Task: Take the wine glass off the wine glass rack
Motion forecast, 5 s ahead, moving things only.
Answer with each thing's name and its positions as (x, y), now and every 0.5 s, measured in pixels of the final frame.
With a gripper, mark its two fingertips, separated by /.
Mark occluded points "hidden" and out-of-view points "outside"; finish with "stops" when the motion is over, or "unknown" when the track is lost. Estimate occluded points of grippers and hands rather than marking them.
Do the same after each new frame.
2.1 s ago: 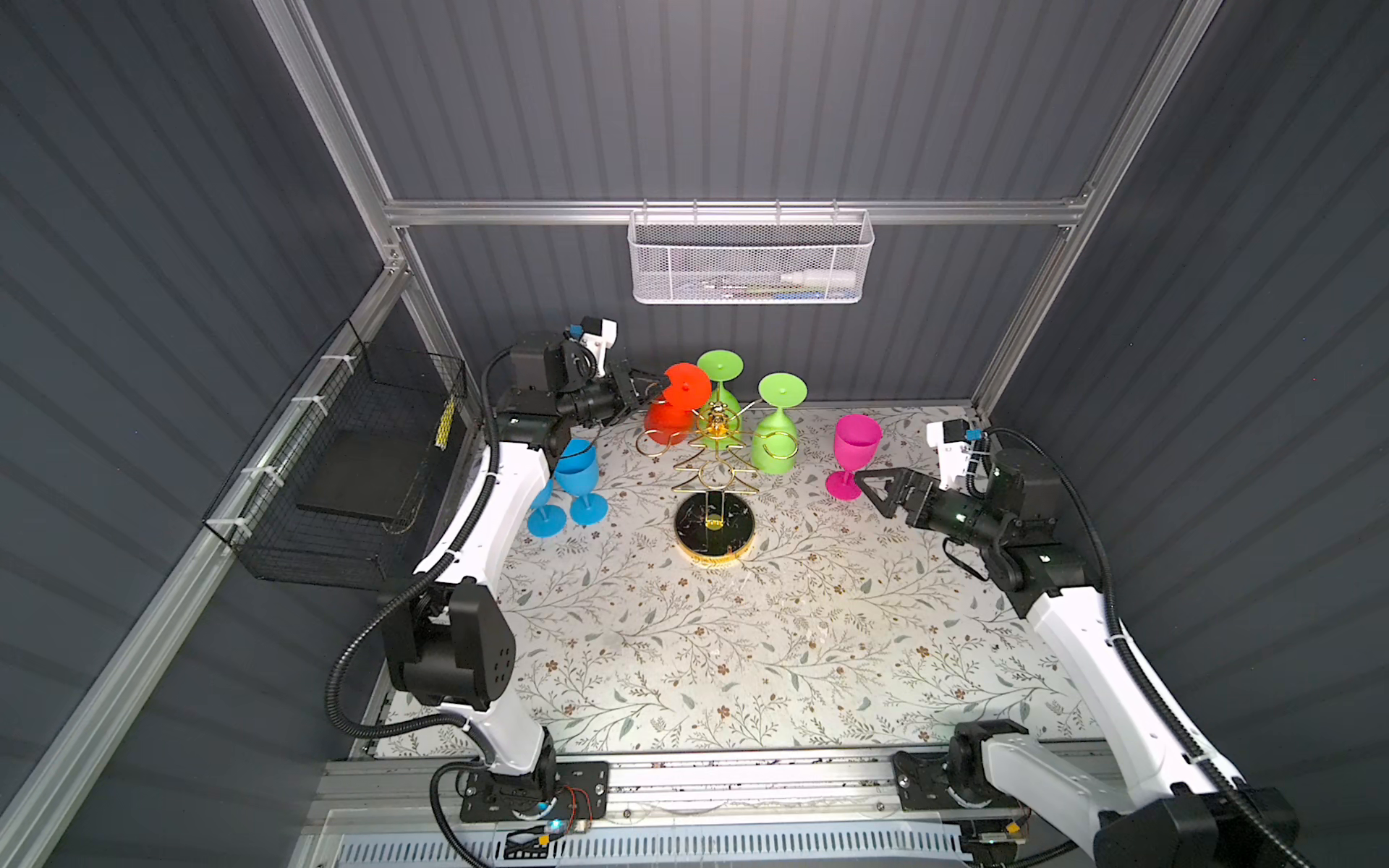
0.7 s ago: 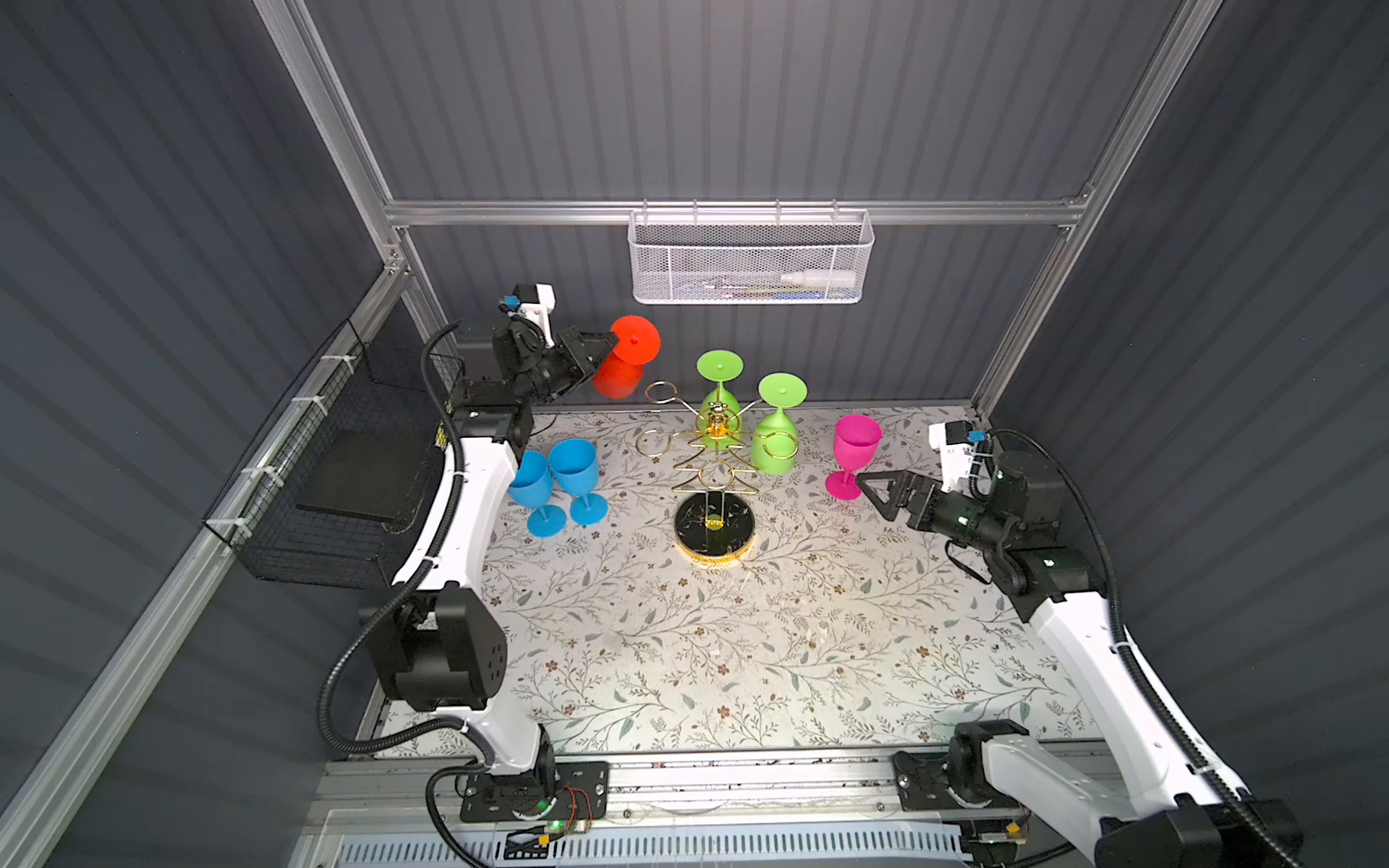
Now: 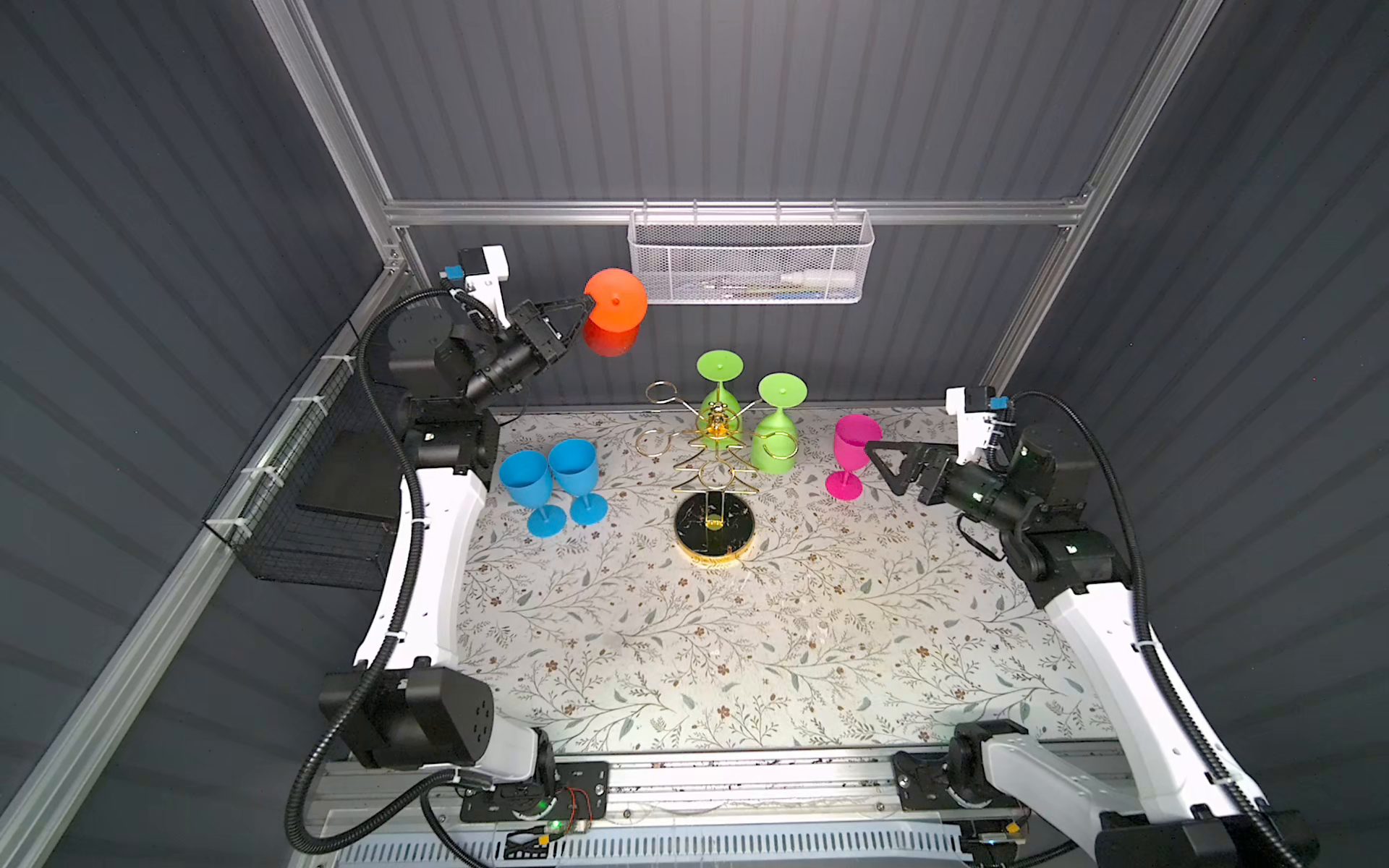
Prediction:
red wine glass: (614, 315) (636, 310) (674, 326) (712, 341) (741, 353) (736, 352) (735, 354) (762, 374) (789, 399) (807, 418) (797, 427)
robot's left gripper: (590, 300)/(590, 299) (600, 294)/(600, 293) (665, 318)/(665, 317) (674, 319)/(674, 318) (685, 331)/(685, 330) (685, 332)/(685, 331) (684, 332)/(684, 331) (690, 335)/(681, 325) (669, 338)/(681, 342) (703, 368)/(727, 404) (729, 371)/(747, 408)
robot's right gripper: (864, 448)/(898, 444) (833, 431)/(871, 403) (803, 416)/(847, 368) (775, 401)/(818, 339) (735, 390)/(771, 326) (715, 393)/(746, 333) (715, 388)/(741, 339) (728, 402)/(755, 356) (772, 436)/(806, 402) (790, 446)/(826, 423) (772, 448)/(804, 426)

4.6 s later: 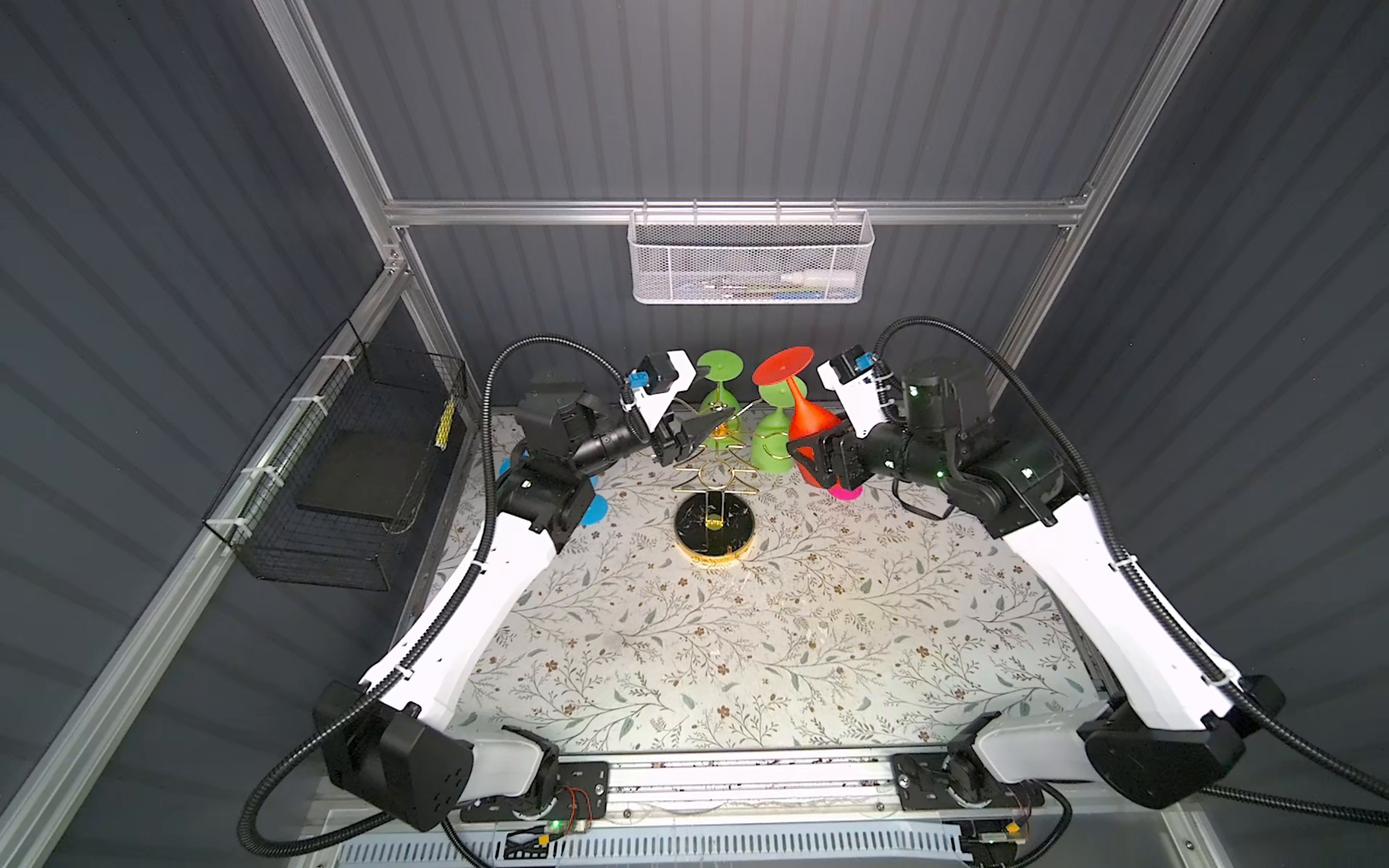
red wine glass: (810, 419) (793, 430) (784, 436) (785, 438) (779, 419) (777, 408) (778, 406) (793, 398) (856, 394) (927, 448) (928, 473)
robot's left gripper: (708, 370)/(731, 408) (734, 372)/(752, 408) (741, 372)/(749, 388) (741, 380)/(742, 382) (711, 383)/(712, 385) (703, 383)/(705, 384) (706, 384)/(708, 386) (707, 385)/(709, 386) (669, 369)/(714, 390) (611, 386)/(672, 402) (580, 406)/(645, 419)
robot's right gripper: (787, 445)/(822, 422) (770, 449)/(801, 427) (761, 454)/(791, 432) (762, 452)/(794, 431) (843, 422)/(872, 407) (852, 432)/(868, 427) (819, 423)/(830, 421) (812, 415)/(812, 415) (899, 391)/(900, 391) (967, 469)/(968, 469) (957, 489)/(957, 489)

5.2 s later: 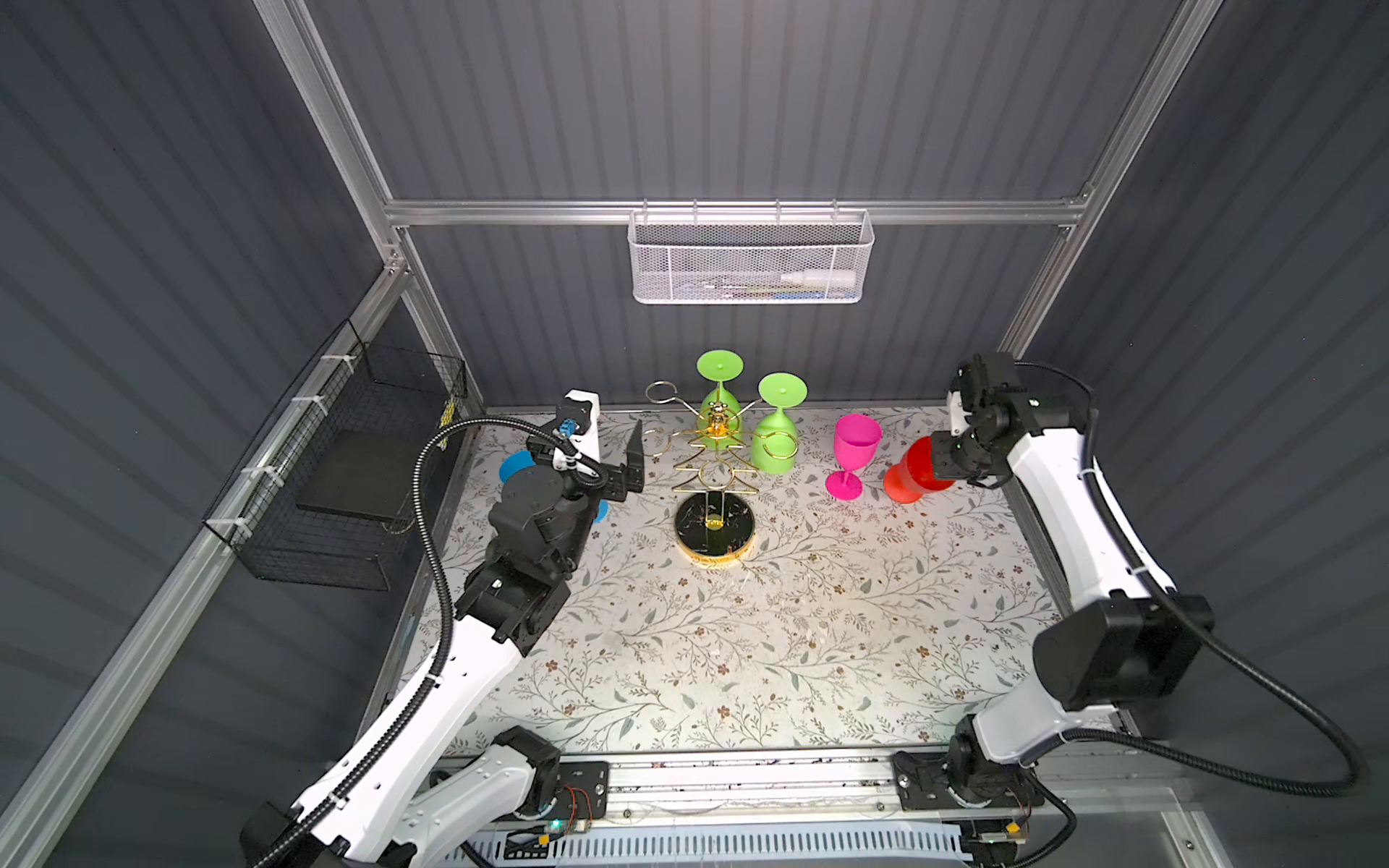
robot's left gripper: (573, 412)/(640, 425) (569, 417)/(636, 430) (570, 421)/(637, 435) (570, 422)/(637, 437) (567, 422)/(635, 436) (559, 423)/(628, 435) (549, 427)/(621, 439) stops
robot's right gripper: (951, 465)/(951, 465) (940, 437)/(941, 437) (930, 450)/(938, 450) (931, 425)/(950, 427) (913, 405)/(929, 413) (825, 395)/(831, 405) (795, 389)/(802, 399) (793, 390)/(794, 392) (795, 393)/(795, 393) (793, 380)/(801, 390) (779, 383)/(786, 392)

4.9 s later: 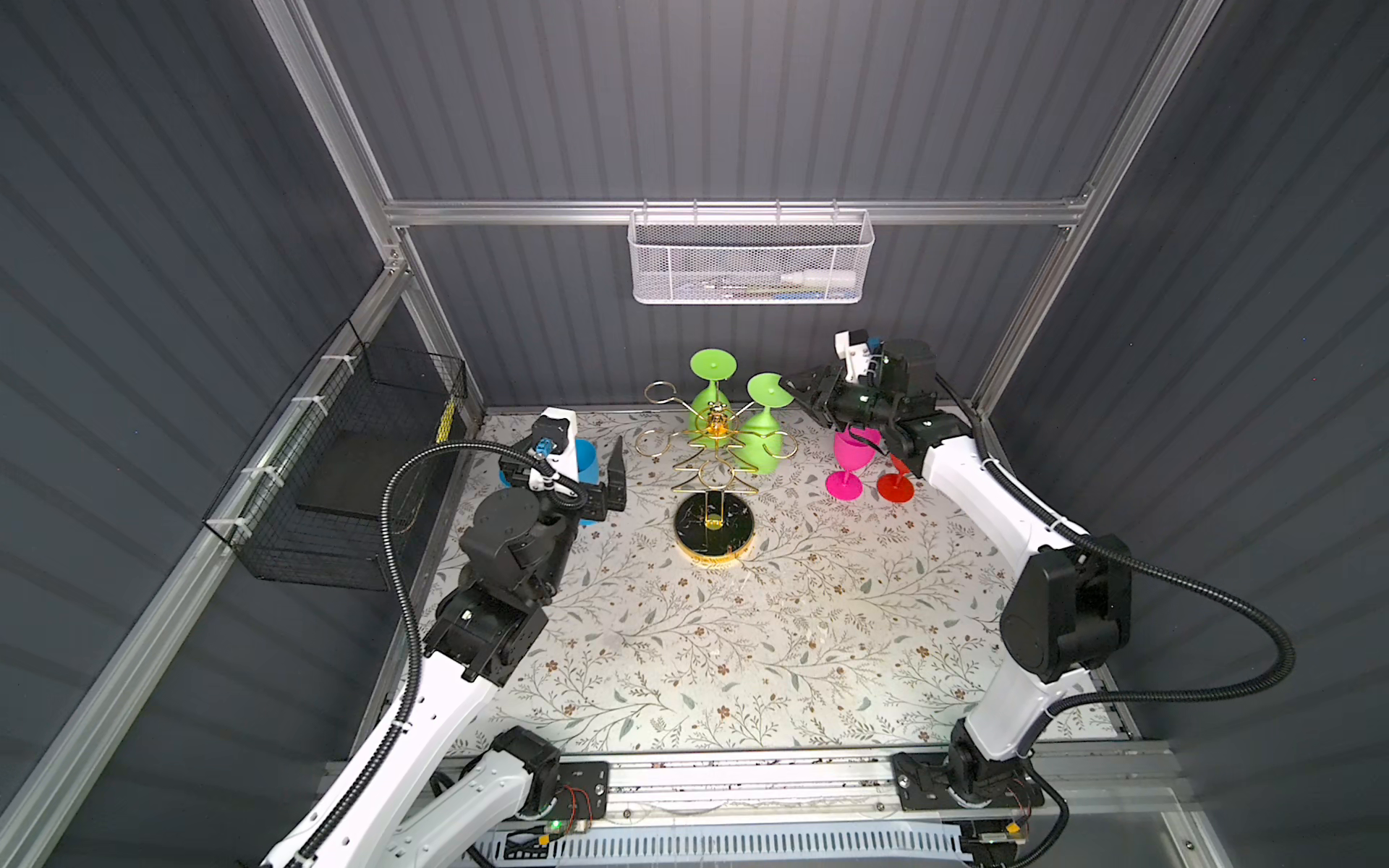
green wine glass: (764, 427) (766, 427) (782, 419) (792, 411) (780, 405) (769, 418) (781, 428) (800, 426) (828, 410) (804, 413) (785, 413)
robot's left gripper: (548, 429)/(620, 441) (546, 429)/(619, 441) (543, 430)/(616, 441) (542, 430)/(616, 441) (539, 430)/(614, 441) (539, 430)/(613, 441) (543, 430)/(617, 443) (586, 419)/(654, 445) (684, 425)/(725, 474) (744, 413)/(774, 472) (753, 394)/(785, 451)
robot's right gripper: (780, 381)/(787, 391) (782, 387)/(785, 391) (789, 385)/(792, 388) (794, 380)/(795, 380) (785, 374)/(786, 374) (771, 387)/(772, 387) (779, 390)/(779, 391) (802, 397)/(802, 398) (844, 385)/(844, 385) (829, 387)/(829, 388) (812, 394)/(812, 394)

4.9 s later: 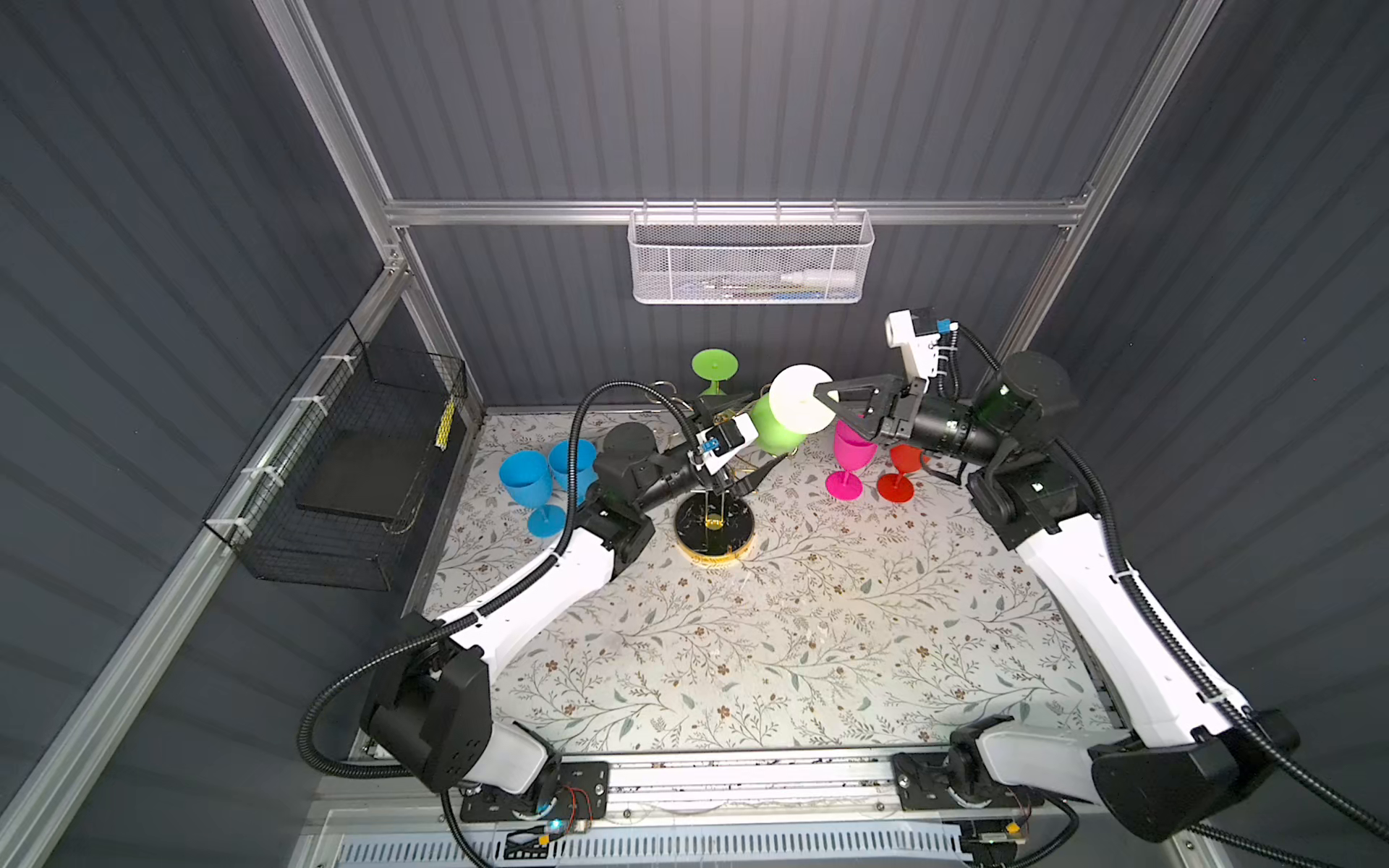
green wine glass: (786, 412) (782, 414) (775, 413) (753, 407) (741, 410) (741, 423) (740, 430) (741, 434) (744, 440) stops
robot's left gripper: (754, 396)/(785, 454) (756, 390)/(788, 444) (756, 395)/(784, 442) (726, 393)/(759, 437) (711, 424)/(746, 460) (710, 447)/(743, 481) (710, 454)/(742, 487) (709, 460)/(741, 493) stops
robot's right gripper: (812, 395)/(812, 396) (808, 399)/(808, 400) (811, 400)/(808, 403) (847, 401)/(855, 401) (834, 407)/(865, 388) (781, 402)/(812, 374) (779, 399)/(812, 367) (777, 396)/(815, 357) (762, 395)/(786, 368) (770, 391)/(778, 381) (782, 387)/(783, 386)

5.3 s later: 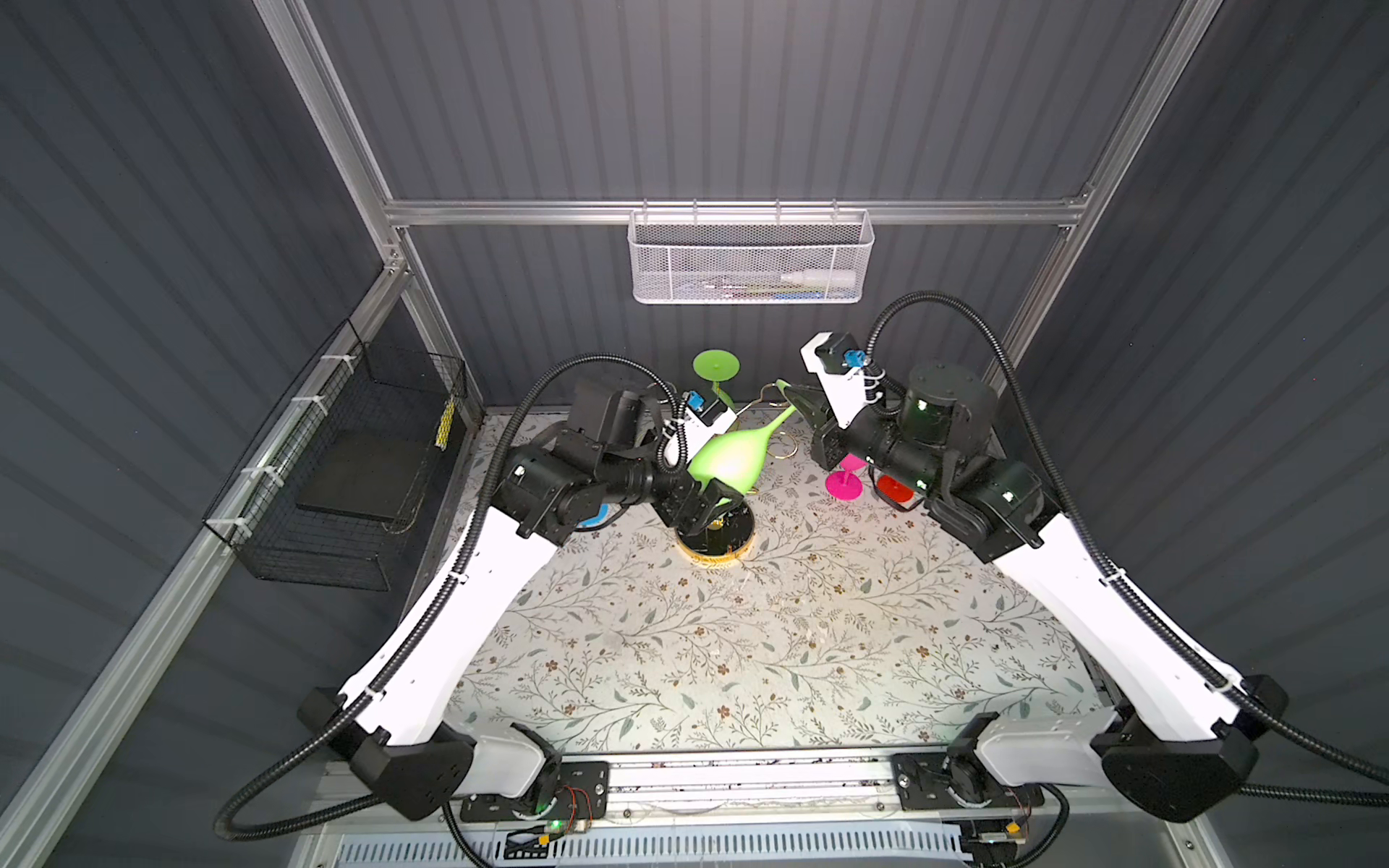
green wine glass: (742, 451) (744, 459) (755, 462) (770, 462) (762, 475) (753, 469) (734, 473) (577, 499) (597, 547) (604, 540) (614, 535)
robot's left gripper: (703, 459)/(737, 499) (689, 442)/(728, 503) (657, 432)/(700, 486) (688, 439)/(720, 485) (708, 443)/(728, 474) (714, 452)/(715, 453) (690, 454)/(691, 456) (534, 495)/(536, 495) (556, 539)/(557, 539) (578, 532)/(580, 533) (587, 527)/(588, 527)
robot's right gripper: (786, 387)/(787, 387) (791, 397)/(792, 396) (823, 391)/(824, 391) (831, 397)/(831, 397) (817, 407)/(817, 407) (815, 408)/(816, 408) (807, 419)/(828, 399) (841, 406)/(878, 386) (853, 407)/(895, 393) (863, 416)/(905, 405) (868, 415)/(908, 409)

